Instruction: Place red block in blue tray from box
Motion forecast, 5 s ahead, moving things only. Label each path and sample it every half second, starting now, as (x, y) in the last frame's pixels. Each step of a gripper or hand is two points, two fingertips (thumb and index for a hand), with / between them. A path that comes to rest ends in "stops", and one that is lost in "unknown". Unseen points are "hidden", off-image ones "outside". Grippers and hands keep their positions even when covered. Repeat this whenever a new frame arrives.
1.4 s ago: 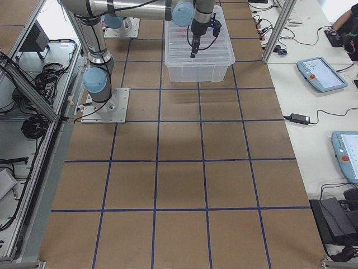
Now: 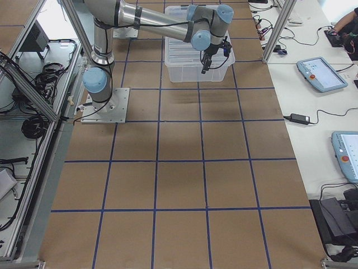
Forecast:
clear plastic box lid: (199, 35) (199, 39) (199, 44) (199, 49) (199, 55) (199, 58) stops
robot's left gripper: outside outside outside outside outside/(199, 5) (199, 9)/(203, 16) (197, 21)/(201, 28) (195, 30)/(198, 37) (195, 35)/(198, 39) (197, 32)/(199, 34) (197, 21)/(198, 24)
robot's right gripper: (203, 62)/(203, 73) (206, 67)/(205, 78) (206, 74)/(206, 86) (206, 82)/(207, 94) (206, 89)/(208, 101) (206, 92)/(208, 105) (206, 93)/(208, 105) (206, 93)/(208, 106) (206, 93)/(208, 106) (207, 91)/(209, 104) (211, 82)/(214, 95)

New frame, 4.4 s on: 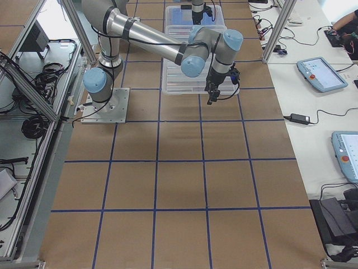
robot's left gripper: (197, 33)/(198, 35) (197, 23)/(198, 26) (198, 7)/(199, 9) outside outside/(196, 2) (194, 10)/(194, 12) (194, 10)/(194, 13) outside/(195, 1) outside outside outside
robot's right gripper: (206, 92)/(209, 104) (211, 84)/(214, 96) (209, 76)/(211, 88) (208, 77)/(211, 89) (208, 78)/(211, 91) (208, 79)/(210, 91) (206, 81)/(209, 93) (206, 82)/(209, 95) (203, 90)/(204, 103) (199, 96)/(200, 109) (196, 98)/(197, 111)

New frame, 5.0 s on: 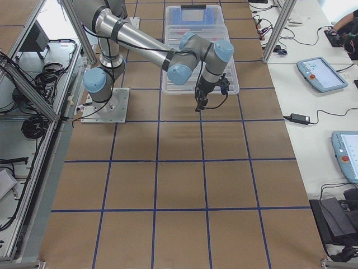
clear plastic box lid: (199, 59) (200, 58) (200, 56) (200, 48) (200, 41) (199, 39) (199, 36) stops
person's hand: (332, 31)/(329, 32) outside outside outside (312, 16)/(309, 15) stops
robot's right gripper: (197, 98)/(197, 111) (196, 97)/(196, 110) (198, 91)/(198, 105) (199, 83)/(199, 95) (199, 73)/(198, 84) (199, 68)/(197, 79) (199, 67)/(198, 78) (208, 59)/(207, 71) (204, 47)/(203, 58) (193, 37)/(193, 48) (191, 36)/(191, 47)

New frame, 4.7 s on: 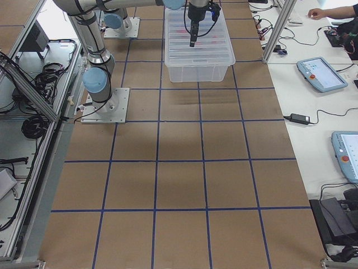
person's hand: (311, 17)/(308, 16) (311, 17)/(308, 16) (311, 17)/(308, 16) (311, 17)/(308, 16) (312, 16)/(308, 15) (312, 16)/(309, 15) (312, 16)/(308, 15) (317, 13)/(314, 12) (323, 10)/(319, 9) (324, 9)/(320, 8) (317, 13)/(314, 12)

